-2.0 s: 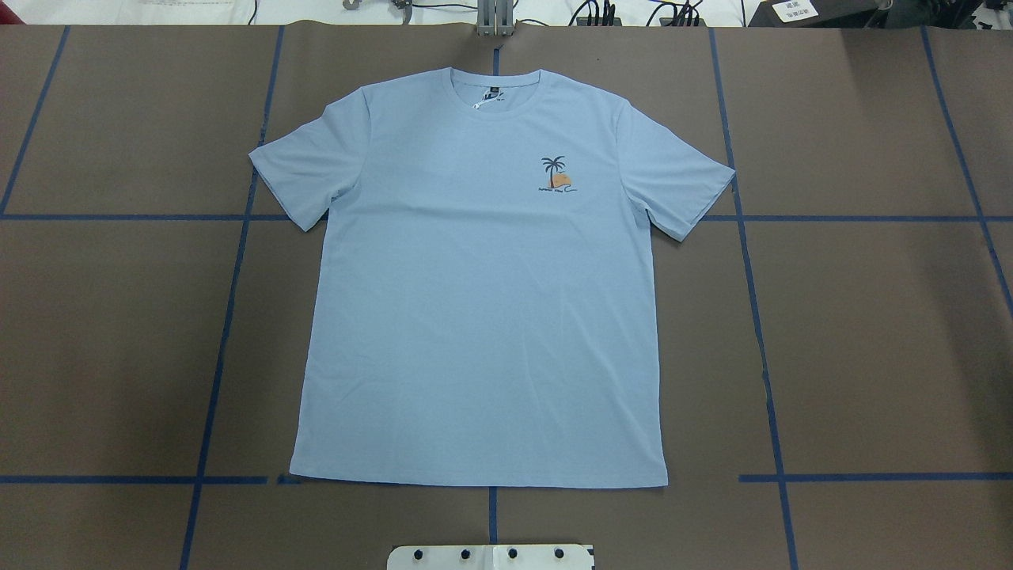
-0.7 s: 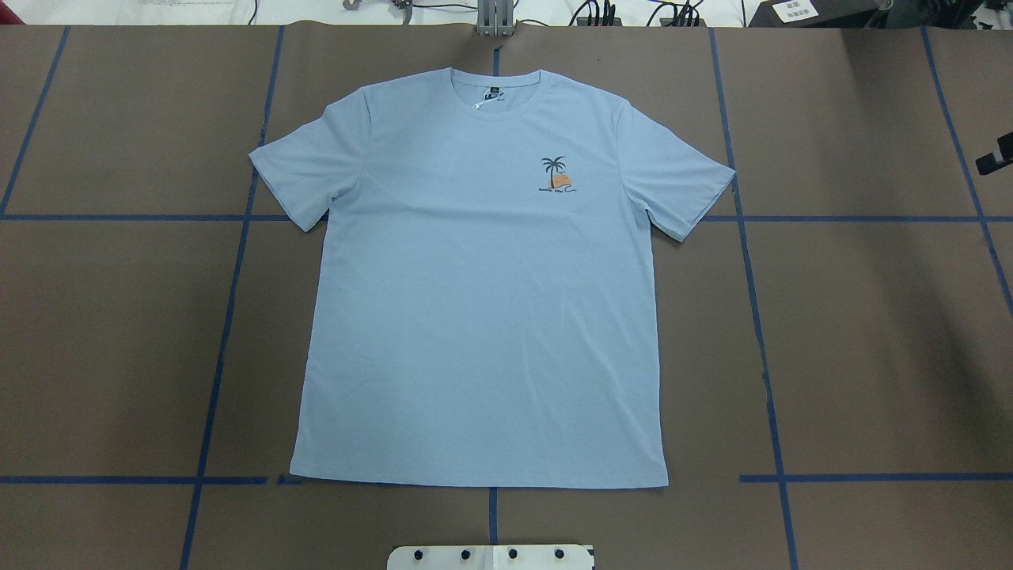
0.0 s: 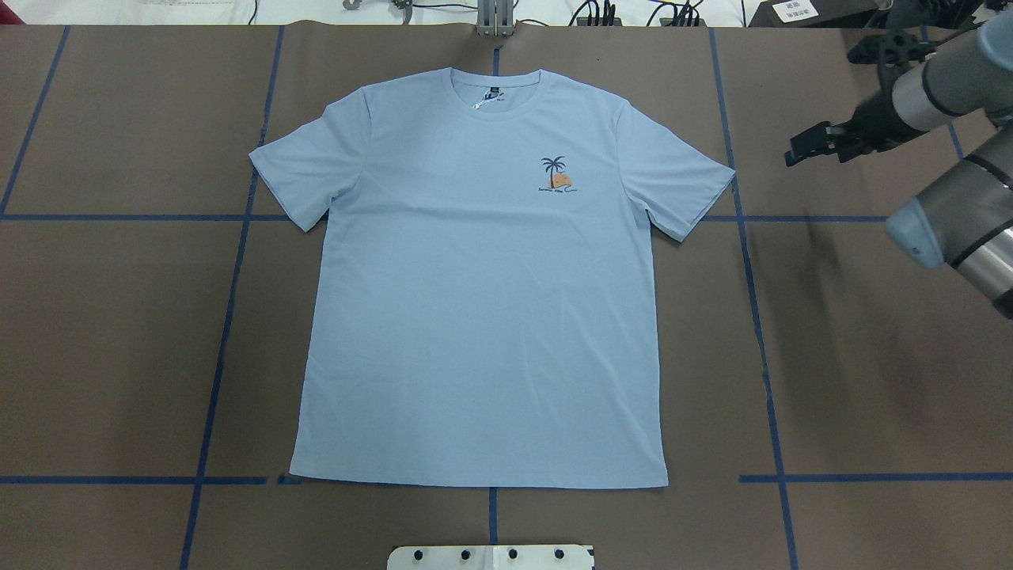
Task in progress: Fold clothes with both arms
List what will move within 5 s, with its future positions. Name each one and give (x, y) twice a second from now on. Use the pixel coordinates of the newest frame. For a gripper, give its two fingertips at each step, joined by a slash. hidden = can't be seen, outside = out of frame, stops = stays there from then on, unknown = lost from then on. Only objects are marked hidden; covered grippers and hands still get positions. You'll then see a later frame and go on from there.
robot's left gripper: outside outside outside outside outside outside outside outside outside outside/(27, 82) (128, 135)/(187, 133)
robot's right gripper: (786, 162)/(835, 159) (711, 168)/(759, 163) (703, 176)/(748, 172) (705, 179)/(747, 174) (714, 181)/(737, 179) (719, 173)/(720, 173) (659, 157)/(659, 157) (531, 153)/(532, 153) (520, 145)/(541, 144) (536, 112)/(590, 112) (601, 96)/(661, 101)

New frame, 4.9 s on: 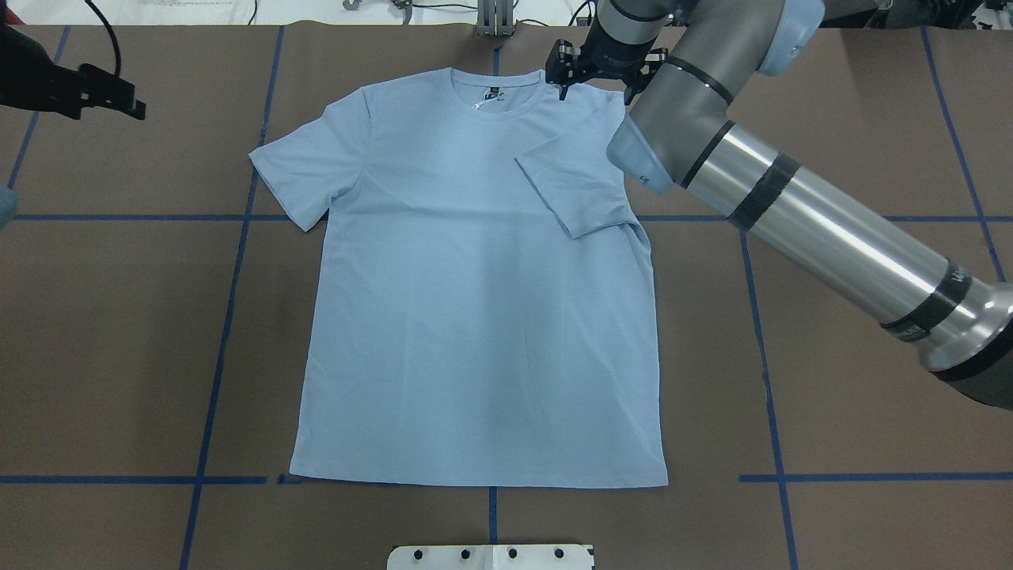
robot's left gripper: (86, 115)/(145, 115) (201, 158)/(257, 149) (222, 147)/(274, 140) (230, 151)/(281, 144) (240, 159)/(287, 154) (246, 160)/(283, 156) (267, 155)/(275, 154) (299, 134)/(300, 134) (419, 131)/(421, 131) (433, 145)/(469, 134) (397, 118)/(448, 103)
robot's right gripper: (568, 97)/(627, 102) (684, 112)/(747, 113) (704, 122)/(768, 121) (703, 124)/(767, 123) (703, 125)/(766, 124) (702, 126)/(765, 125) (702, 127)/(765, 126) (703, 128)/(765, 127) stops

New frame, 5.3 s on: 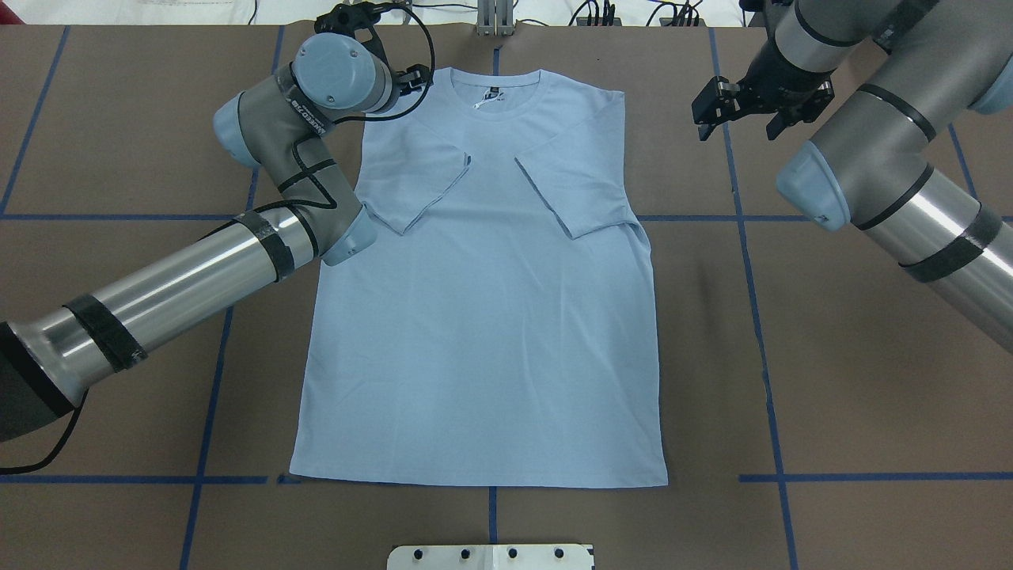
robot's left gripper: (369, 102)/(418, 87) (350, 97)/(392, 84) (362, 89)/(397, 78) (369, 88)/(381, 84) (374, 85)/(375, 85) (355, 62)/(356, 62) (342, 56)/(355, 54) (321, 54)/(371, 49) (304, 95)/(358, 95) (268, 154)/(327, 157) (248, 214)/(307, 220)
robot's right gripper: (703, 137)/(766, 136) (703, 138)/(765, 137) (704, 139)/(766, 138) (704, 140)/(766, 139) (705, 140)/(767, 139) (704, 140)/(766, 139) (705, 140)/(767, 139) (705, 140)/(767, 139) (696, 169)/(759, 172) (677, 251)/(740, 261) (649, 354)/(712, 363)

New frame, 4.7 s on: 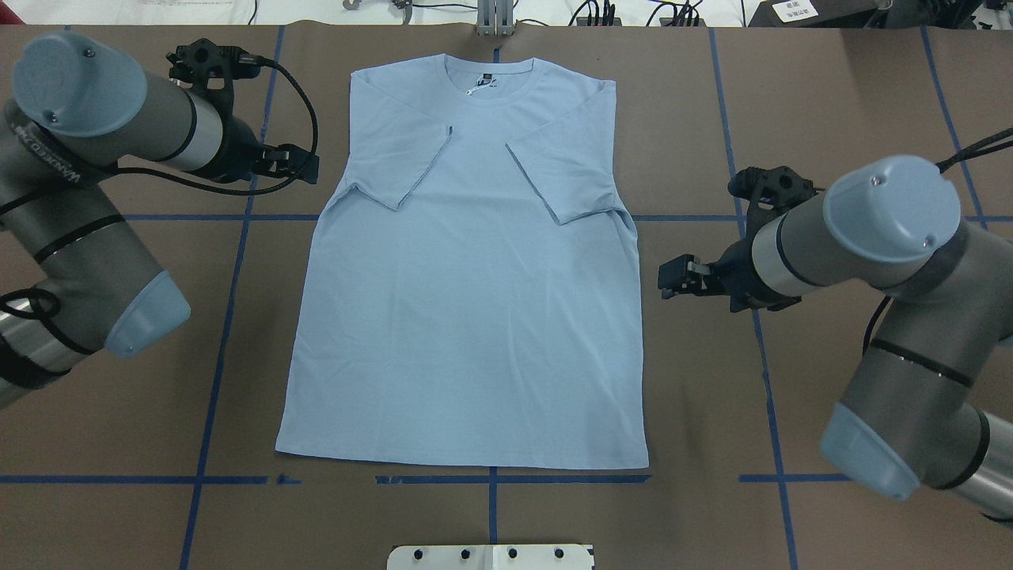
robot's left gripper: (254, 175)/(314, 179) (255, 234)/(313, 241) (259, 238)/(317, 246) (258, 239)/(316, 247) (256, 240)/(315, 248) (256, 241)/(314, 249) (255, 242)/(314, 249) (286, 298)/(345, 295) (276, 394)/(336, 385) (256, 430)/(317, 420) (252, 442)/(314, 431)
robot's right gripper: (666, 293)/(729, 305) (632, 400)/(695, 408) (613, 463)/(676, 468) (611, 460)/(670, 464) (609, 449)/(659, 454) (622, 451)/(644, 453) (628, 448)/(629, 449) (617, 441)/(618, 441) (614, 428)/(615, 429) stops

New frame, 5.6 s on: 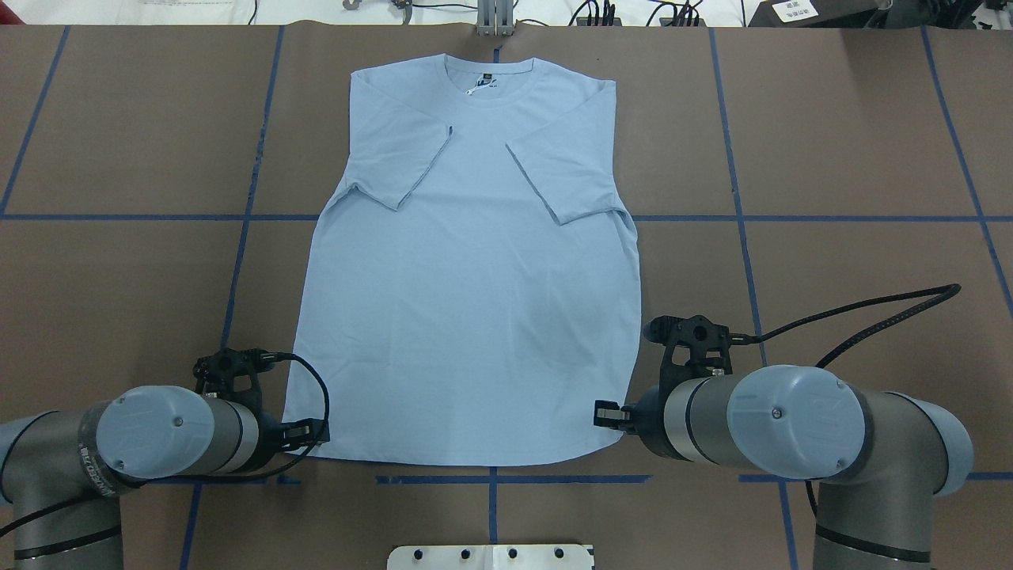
light blue T-shirt: (472, 272) (472, 272) (472, 272) (472, 272) (472, 272) (473, 272) (482, 318) (490, 358) (488, 327) (488, 287) (488, 266)
robot's left gripper: (259, 448)/(319, 437) (263, 446)/(318, 436) (271, 446)/(314, 437) (279, 445)/(309, 438) (293, 442)/(305, 440) (304, 442)/(306, 441) (306, 496)/(308, 496) (301, 552)/(303, 552) (311, 517)/(312, 517) (308, 412)/(310, 412) (329, 307)/(331, 307)
robot's right gripper: (615, 420)/(617, 420) (616, 417)/(617, 417) (616, 414)/(618, 415) (618, 414)/(620, 414) (618, 414)/(620, 414) (624, 414)/(625, 415) (678, 455)/(680, 456) (708, 519)/(710, 520) (674, 463)/(676, 464) (681, 331)/(683, 332) (661, 251)/(663, 252)

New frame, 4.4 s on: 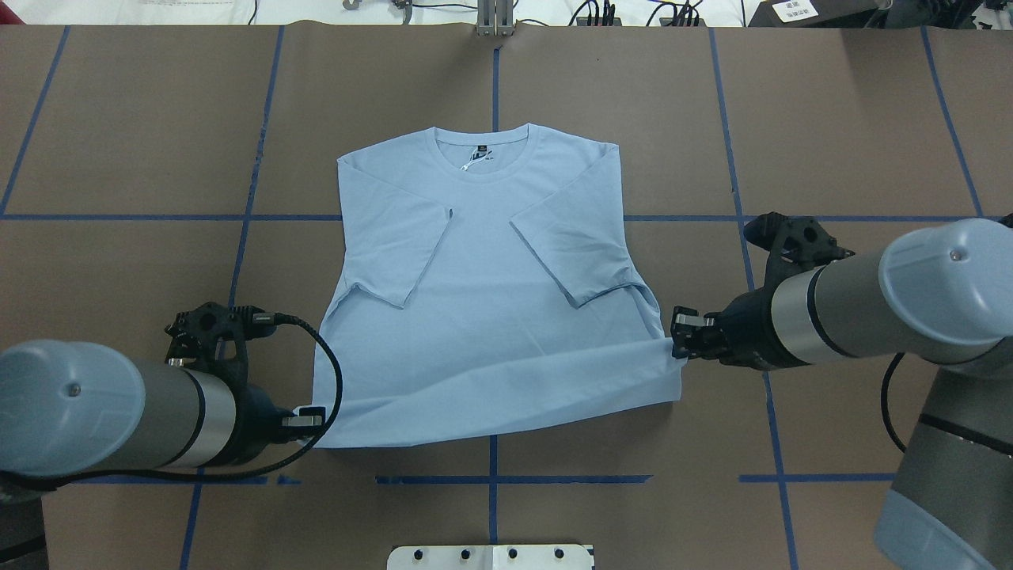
light blue T-shirt: (488, 290) (488, 269) (483, 249) (482, 243) (483, 240) stops
robot's left gripper: (307, 427)/(309, 427) (330, 325)/(332, 325) (297, 215)/(299, 215) (308, 191)/(309, 191) (325, 181)/(327, 181) (315, 166)/(316, 166) (321, 158)/(322, 158) (326, 157)/(329, 157) (311, 156)/(355, 148) (310, 153)/(366, 141) (317, 157)/(373, 144)
robot's right gripper: (676, 348)/(678, 349) (666, 258)/(667, 259) (653, 220)/(654, 220) (630, 158)/(632, 159) (620, 134)/(621, 135) (616, 130)/(617, 131) (619, 128)/(620, 128) (613, 135)/(614, 135) (605, 130)/(626, 142) (597, 168)/(646, 194) (622, 240)/(672, 261)

